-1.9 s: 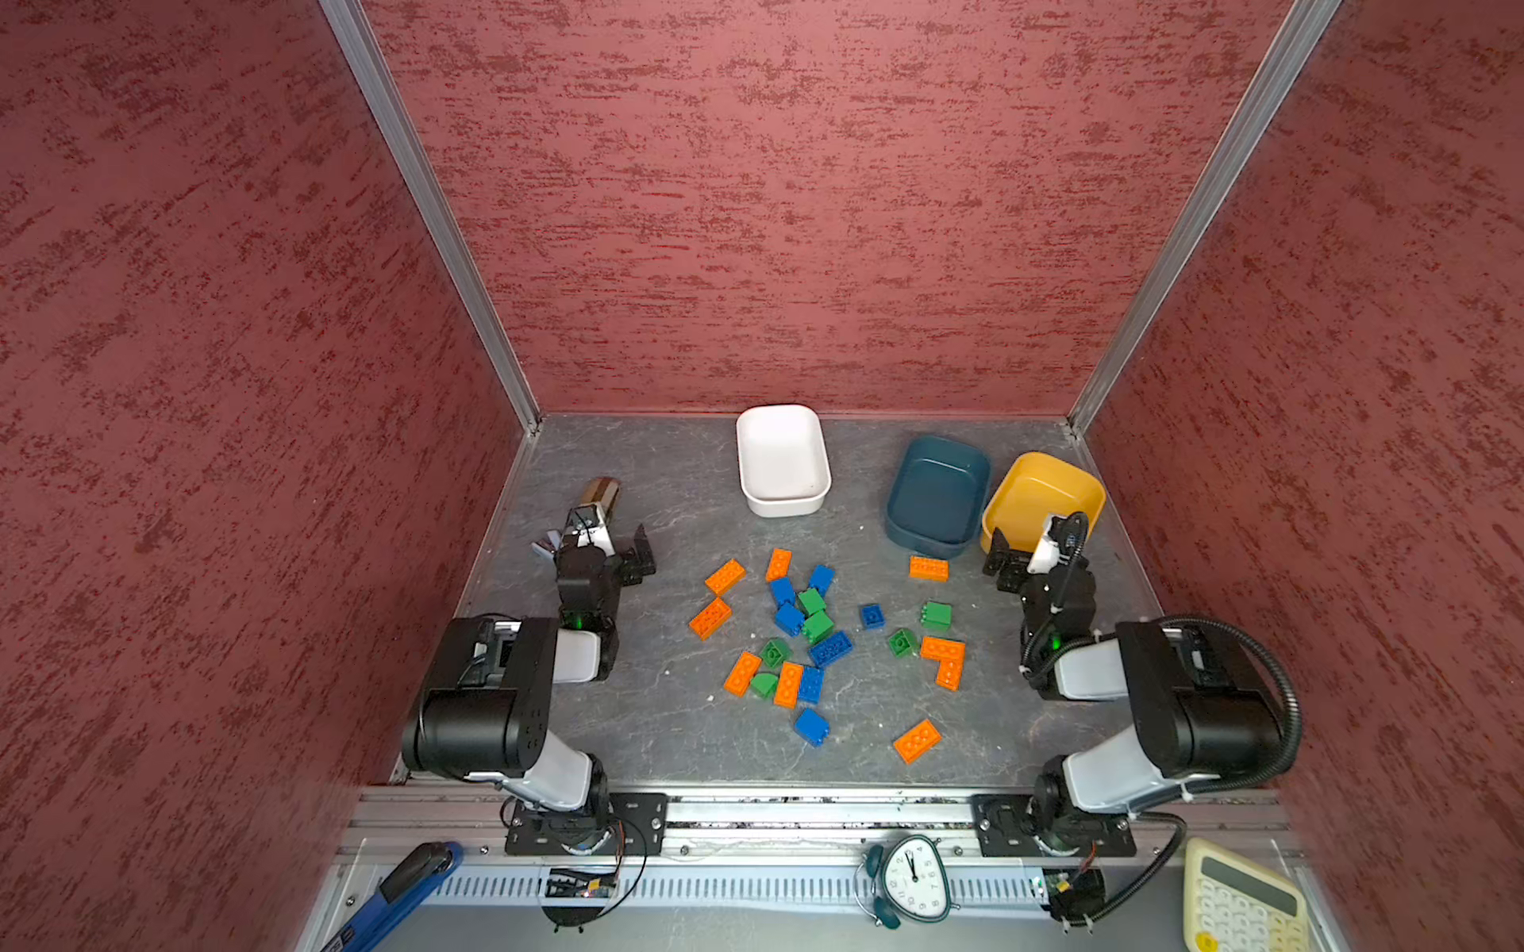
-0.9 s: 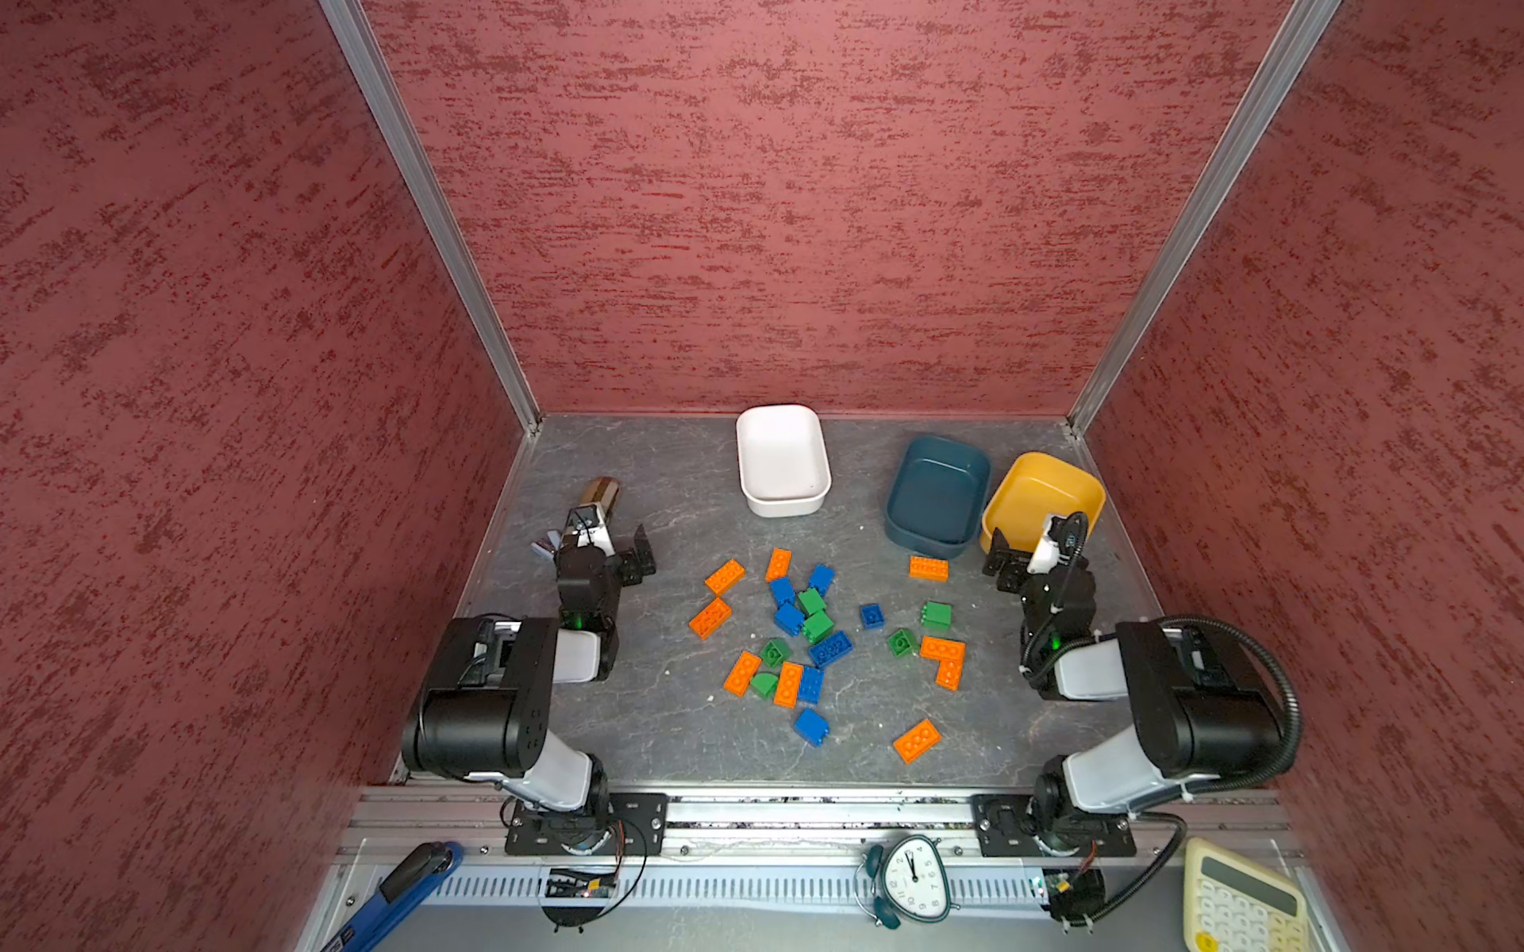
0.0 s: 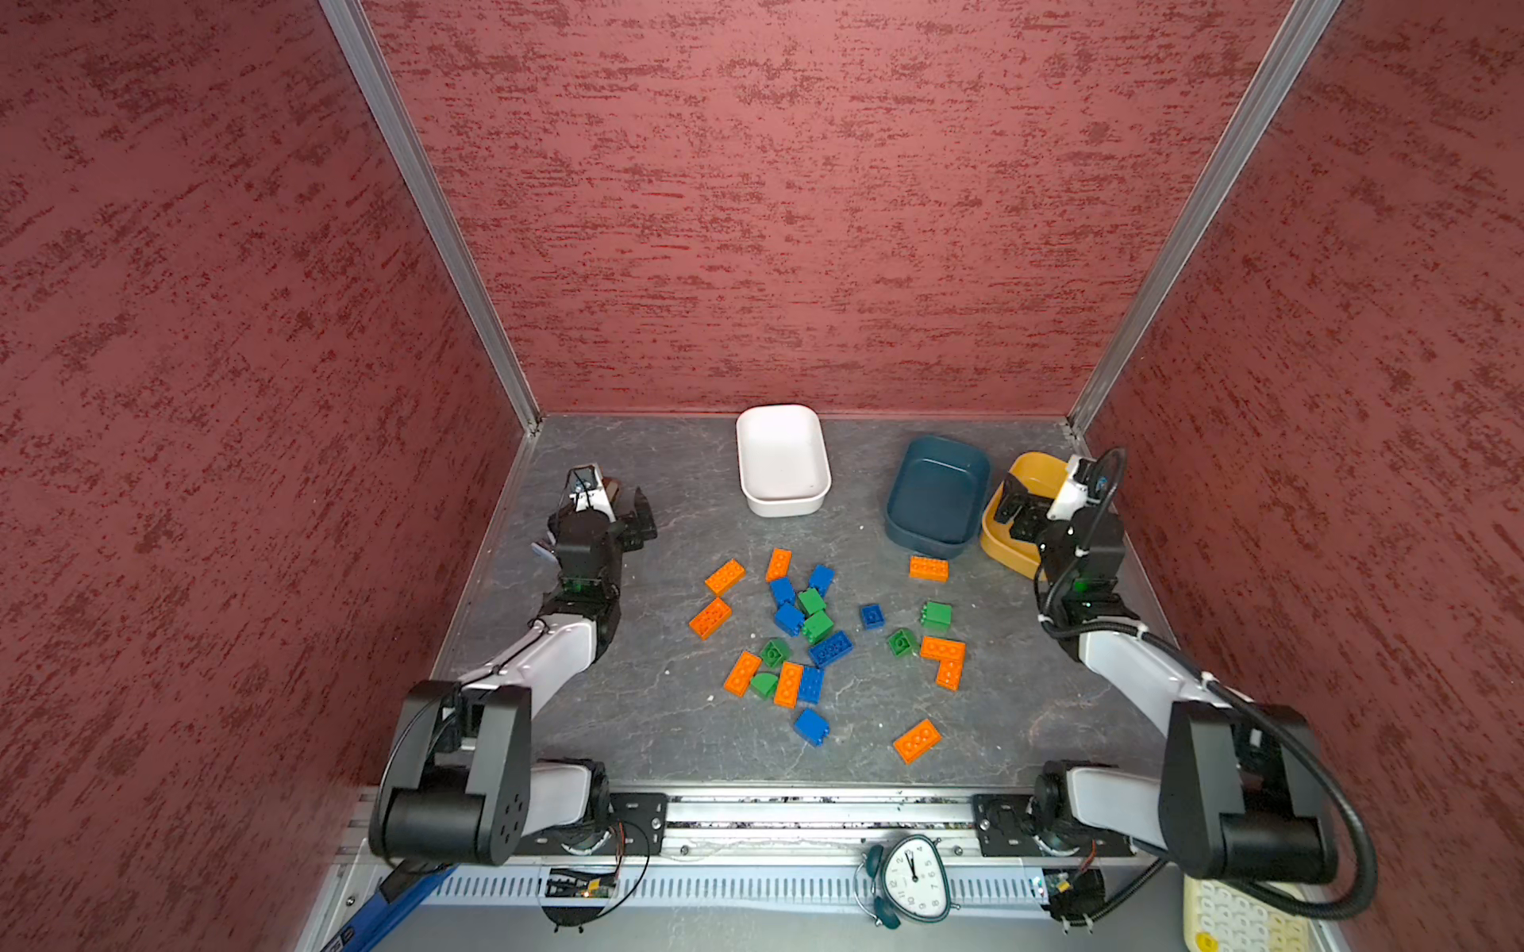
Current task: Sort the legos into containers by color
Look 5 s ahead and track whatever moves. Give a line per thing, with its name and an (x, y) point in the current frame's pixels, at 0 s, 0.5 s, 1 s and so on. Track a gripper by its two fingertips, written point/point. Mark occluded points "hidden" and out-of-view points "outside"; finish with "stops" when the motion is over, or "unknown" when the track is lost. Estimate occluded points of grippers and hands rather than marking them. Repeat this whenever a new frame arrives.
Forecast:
orange lego brick: (929, 569) hidden hidden hidden hidden hidden (1026, 533) hidden (1024, 538) stops
robot's left gripper: (579, 502)/(639, 491) (616, 519)/(668, 491) (625, 527)/(678, 502) (618, 526)/(671, 498) (640, 514)/(694, 490) (668, 526)/(722, 508) (721, 549)/(774, 543) (756, 558)/(802, 559) (758, 567)/(811, 566) (760, 567)/(814, 566) (770, 564)/(825, 564)
robot's right gripper: (1007, 478)/(1065, 491) (913, 554)/(960, 569) (901, 562)/(952, 573) (911, 565)/(946, 570) (893, 553)/(926, 553) (997, 501)/(1030, 516) (1027, 499)/(1069, 522) (989, 492)/(1038, 518) (921, 590)/(964, 605) (911, 609)/(948, 615) (919, 609)/(943, 611)

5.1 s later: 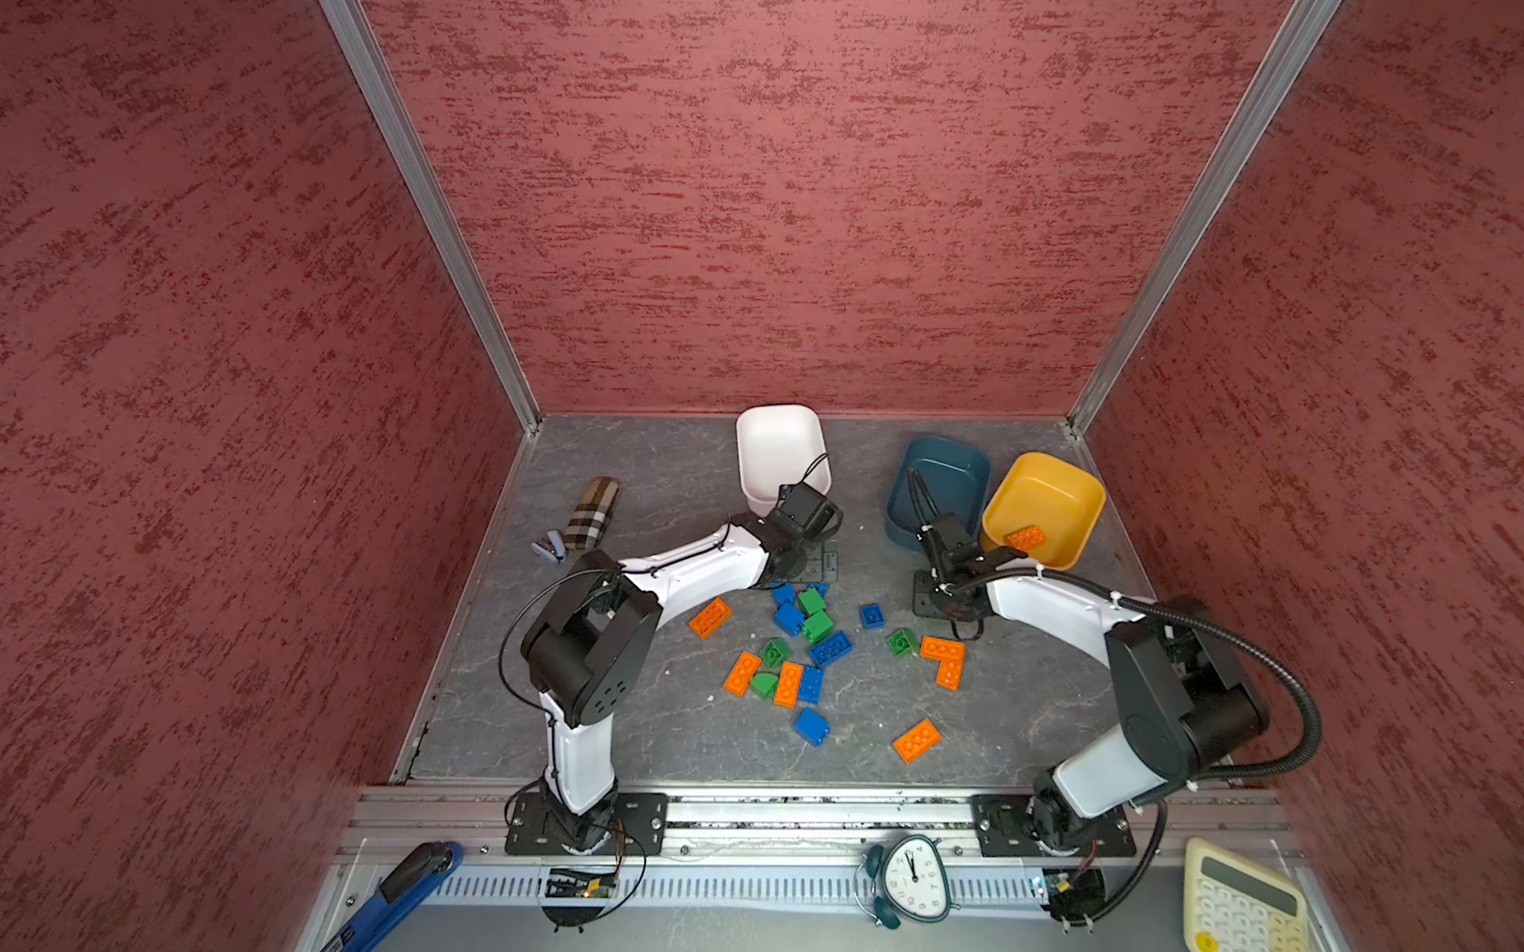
blue lego brick: (822, 578) (822, 578) (822, 578) (822, 578) (822, 579) (822, 582) hidden hidden hidden (795, 471) (805, 474)
robot's left gripper: (770, 564)/(826, 564) (770, 563)/(825, 561) (781, 565)/(836, 562) (795, 569)/(841, 569) (809, 573)/(844, 579) (815, 578)/(842, 584) (814, 580)/(831, 583) (811, 517)/(828, 516) (779, 447)/(795, 443) (781, 454)/(800, 447) (792, 461)/(833, 450)
robot's right gripper: (919, 602)/(944, 604) (914, 528)/(938, 531) (935, 465)/(957, 470) (920, 460)/(960, 467) (936, 469)/(989, 482) (951, 463)/(1004, 482) (944, 461)/(995, 479) (940, 460)/(988, 479) (940, 461)/(988, 481) (935, 473)/(983, 491) (925, 495)/(973, 511)

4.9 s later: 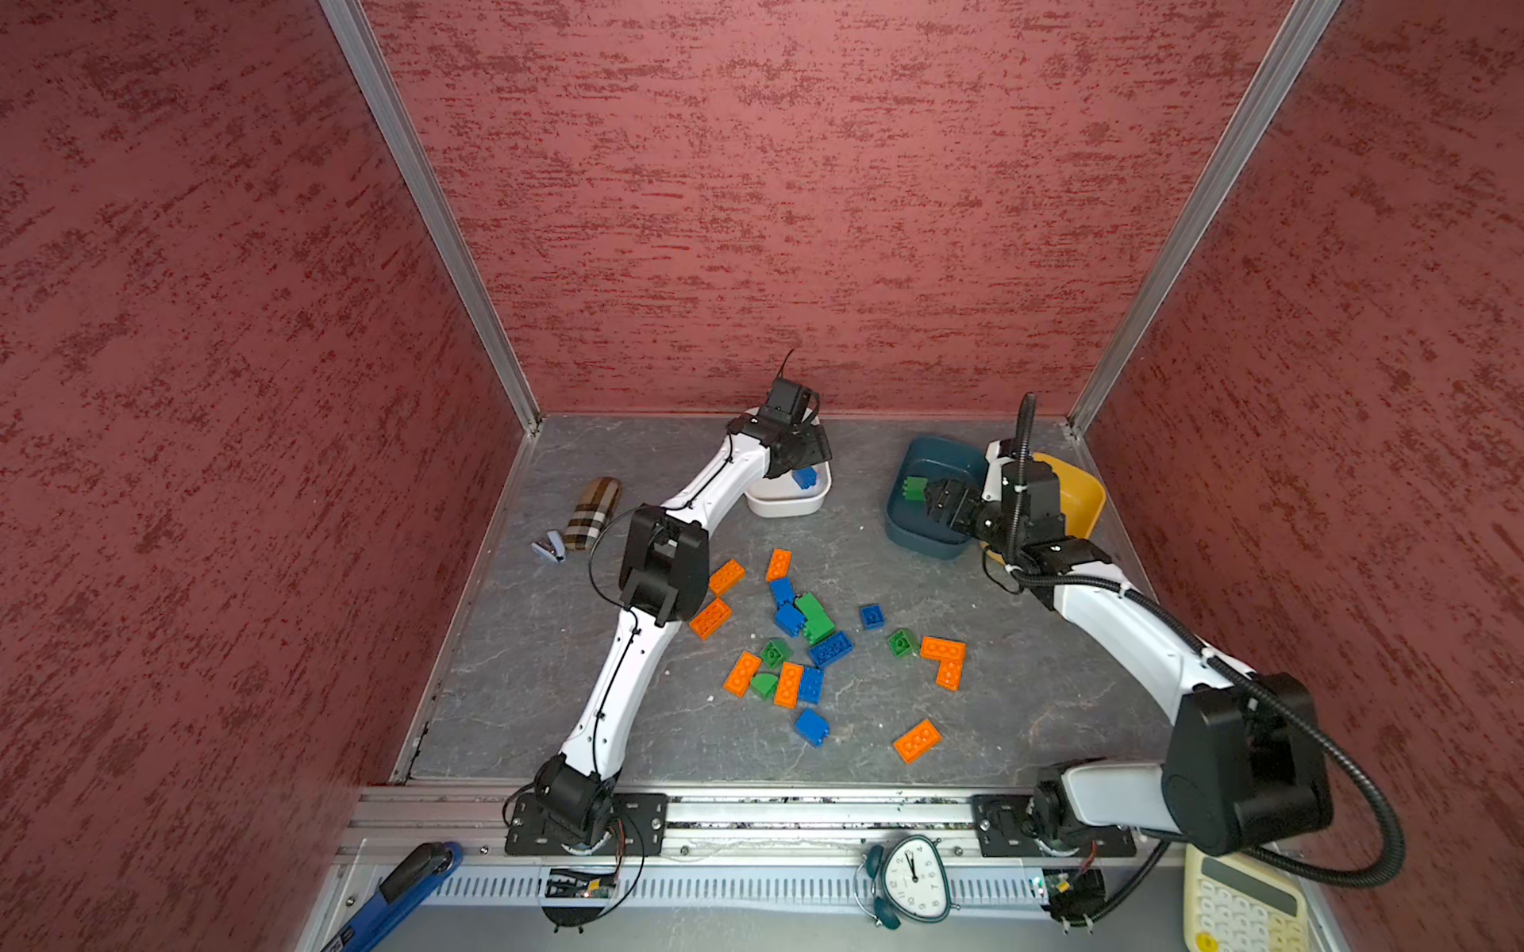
orange lego brick: (943, 650) (943, 650) (943, 650) hidden hidden hidden hidden hidden hidden (1029, 543) hidden
robot's left gripper: (790, 461)/(827, 449) (799, 460)/(846, 449) (785, 484)/(833, 473) (758, 500)/(805, 485) (758, 502)/(805, 486) (757, 503)/(805, 486) (756, 506)/(804, 489) (765, 517)/(815, 503) (765, 532)/(817, 522) stops
robot's right gripper: (927, 488)/(975, 504) (919, 545)/(971, 546) (922, 618)/(957, 585) (926, 670)/(944, 633) (922, 670)/(934, 638) (922, 652)/(928, 636) (915, 622)/(924, 606) (980, 528)/(999, 526) (1024, 518)/(1041, 523) (1013, 494)/(1051, 508) (1013, 506)/(1063, 533)

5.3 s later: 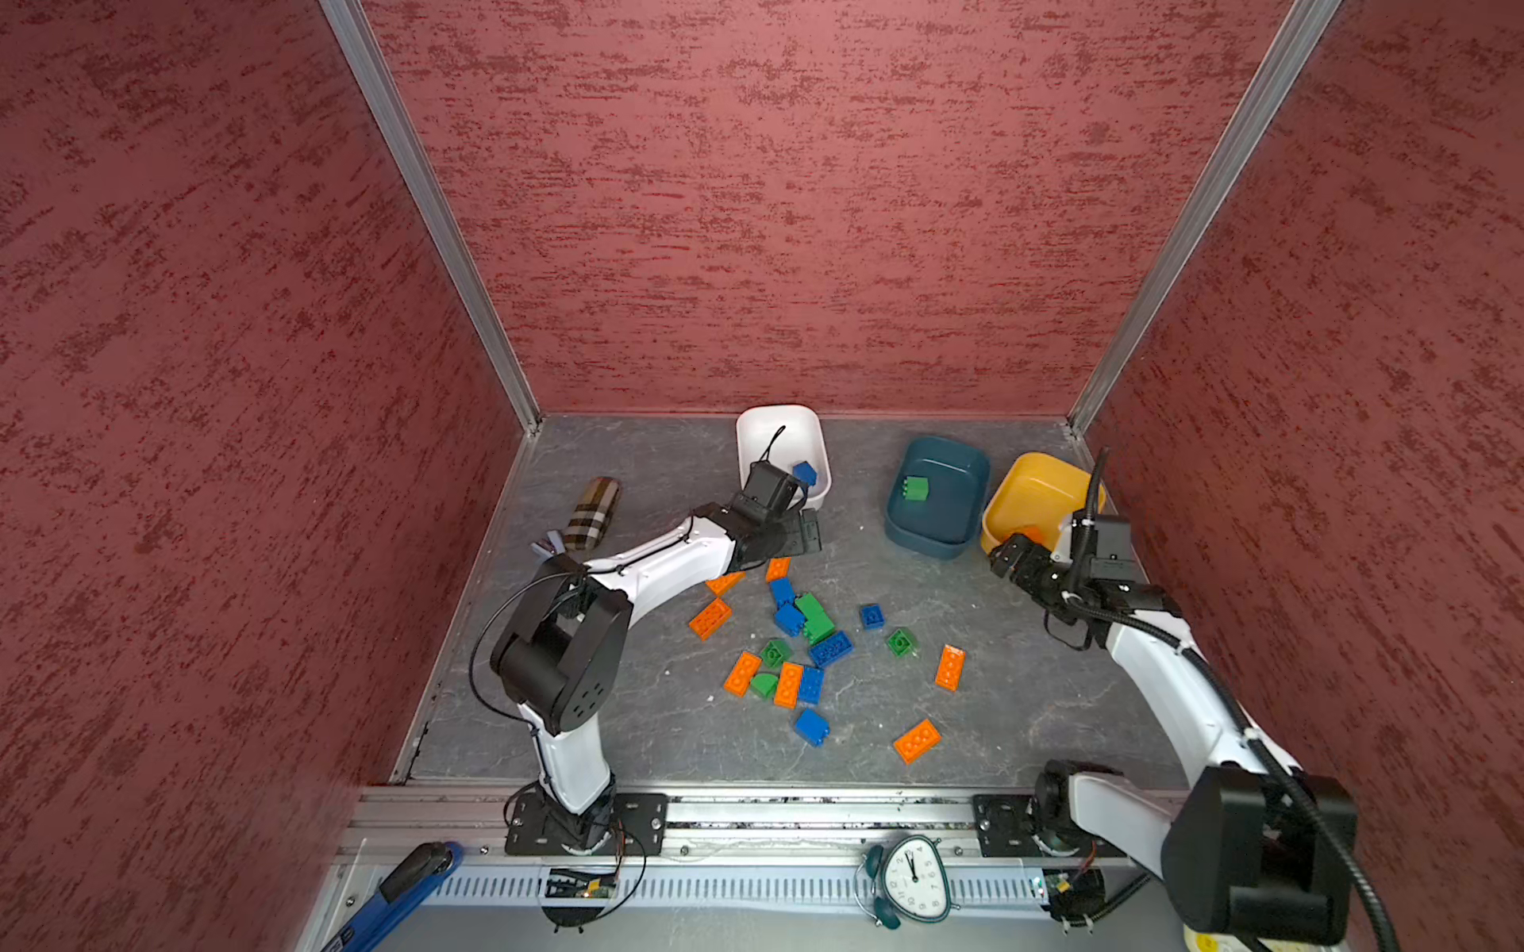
orange lego brick: (950, 669) (950, 669) (950, 669) (950, 669) hidden hidden hidden hidden (1045, 526) hidden hidden
robot's left gripper: (762, 541)/(815, 533) (770, 548)/(823, 540) (779, 549)/(832, 543) (780, 551)/(833, 546) (779, 552)/(832, 547) (786, 549)/(841, 546) (793, 556)/(849, 557) (786, 568)/(842, 568) (781, 582)/(837, 584) (771, 578)/(828, 575) (770, 579)/(826, 573)
robot's right gripper: (990, 553)/(1037, 587) (954, 634)/(998, 665) (930, 661)/(972, 676) (929, 661)/(957, 665) (950, 647)/(970, 649) (968, 571)/(986, 577) (1035, 527)/(1051, 537) (1045, 500)/(1074, 515) (1018, 486)/(1059, 507) (942, 515)/(981, 530) (900, 591)/(941, 598)

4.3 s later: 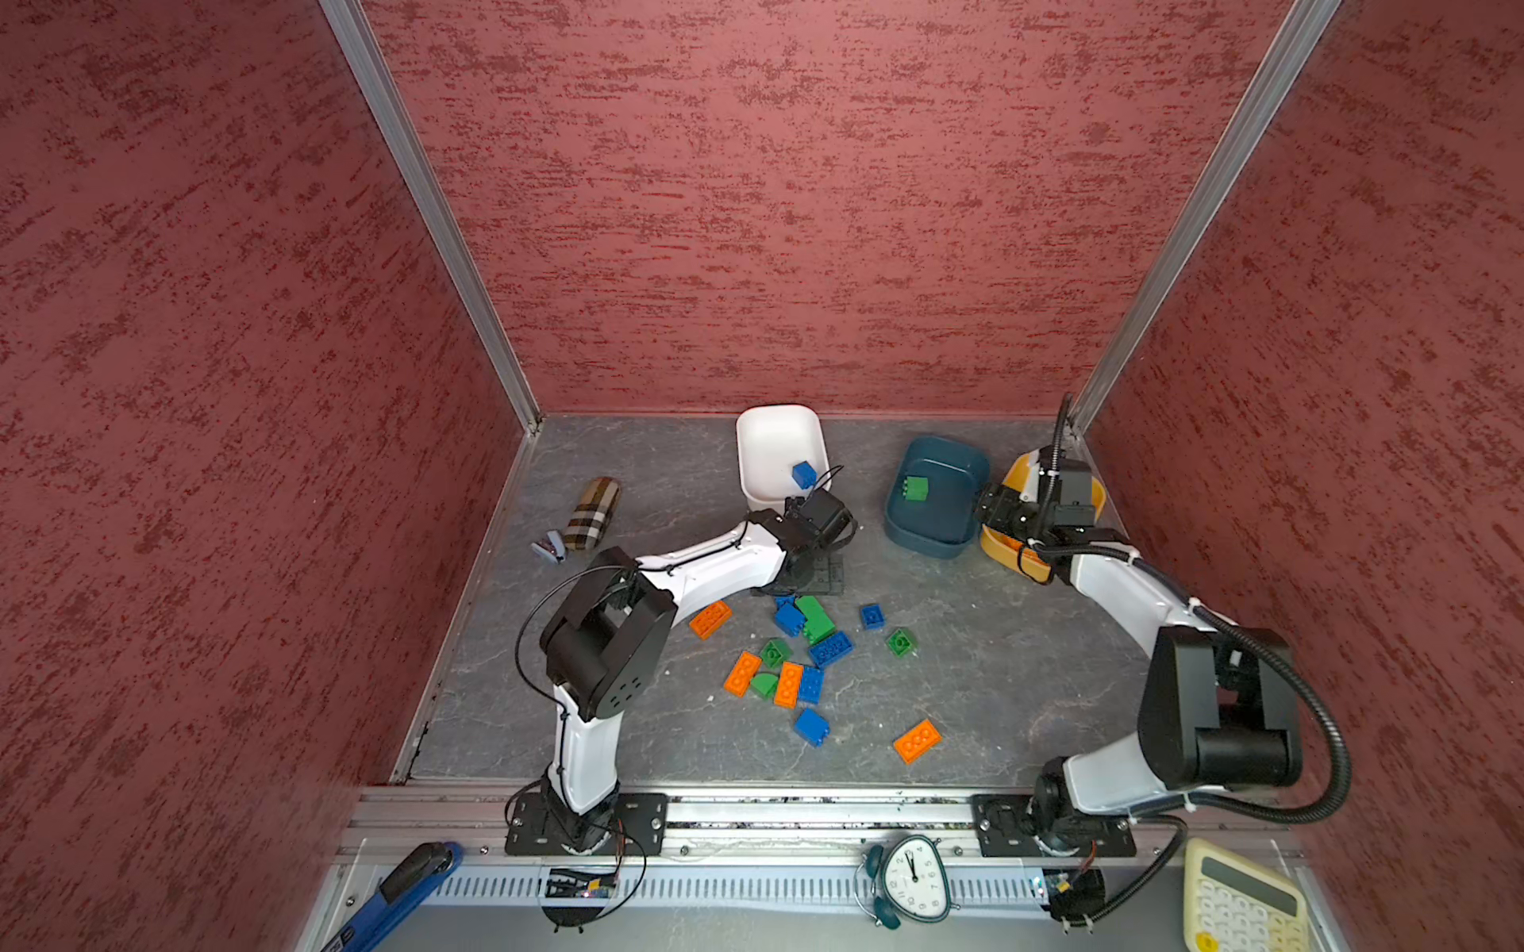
robot's left gripper: (772, 581)/(829, 581) (771, 577)/(828, 571) (766, 579)/(823, 572) (763, 582)/(820, 574) (775, 577)/(832, 574) (788, 565)/(845, 577) (814, 564)/(865, 592) (846, 573)/(887, 613) (866, 596)/(895, 636) (873, 609)/(889, 635) (868, 604)/(881, 618)
robot's right gripper: (974, 496)/(1014, 514) (913, 553)/(954, 563) (884, 621)/(926, 622) (884, 647)/(916, 641) (899, 642)/(924, 639) (907, 602)/(931, 601) (928, 511)/(951, 515) (927, 475)/(962, 483) (910, 455)/(958, 468) (912, 478)/(959, 494) (911, 471)/(955, 489)

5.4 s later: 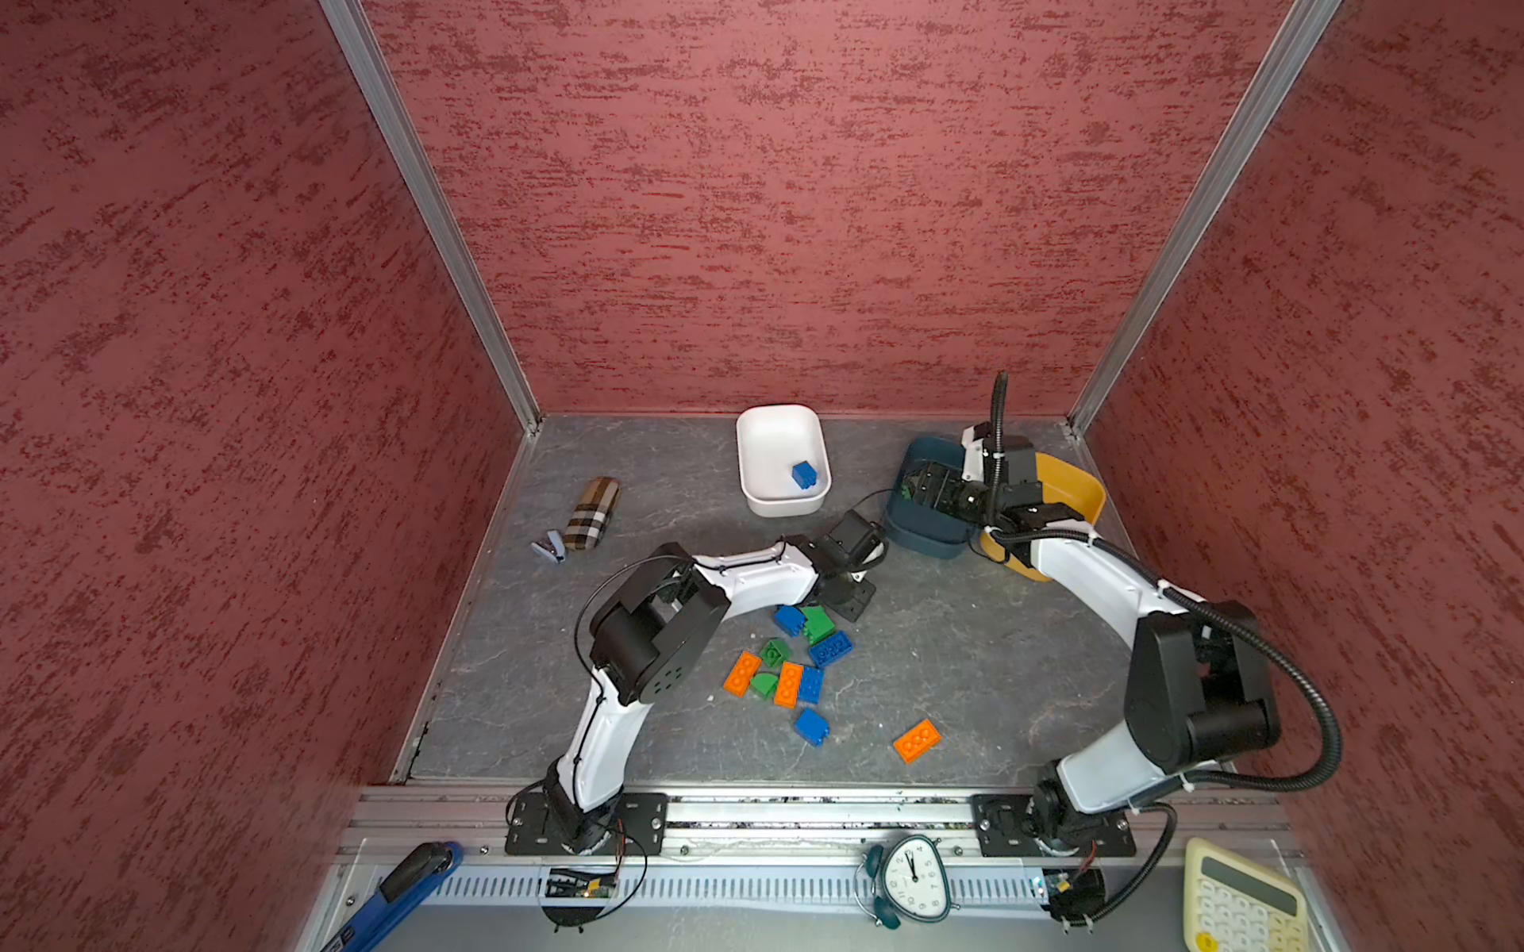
orange lego brick: (917, 740) (917, 740) (917, 740) (917, 740) (917, 740) (907, 743) (891, 733) (893, 733) (903, 643) hidden (1038, 533)
robot's left gripper: (846, 591)/(860, 601) (820, 523)/(837, 527) (782, 442)/(798, 438) (775, 446)/(816, 434) (777, 463)/(826, 451) (761, 486)/(810, 474) (739, 501)/(787, 485) (740, 502)/(788, 485) (733, 513)/(781, 496) (744, 543)/(799, 533) (750, 594)/(809, 589)
robot's right gripper: (908, 477)/(953, 493) (905, 512)/(952, 523) (906, 552)/(954, 561) (898, 623)/(949, 633) (897, 693)/(952, 713) (881, 730)/(930, 745) (863, 711)/(899, 712) (881, 738)/(903, 734) (893, 640)/(912, 640) (1008, 515)/(1026, 523) (1044, 503)/(1067, 513)

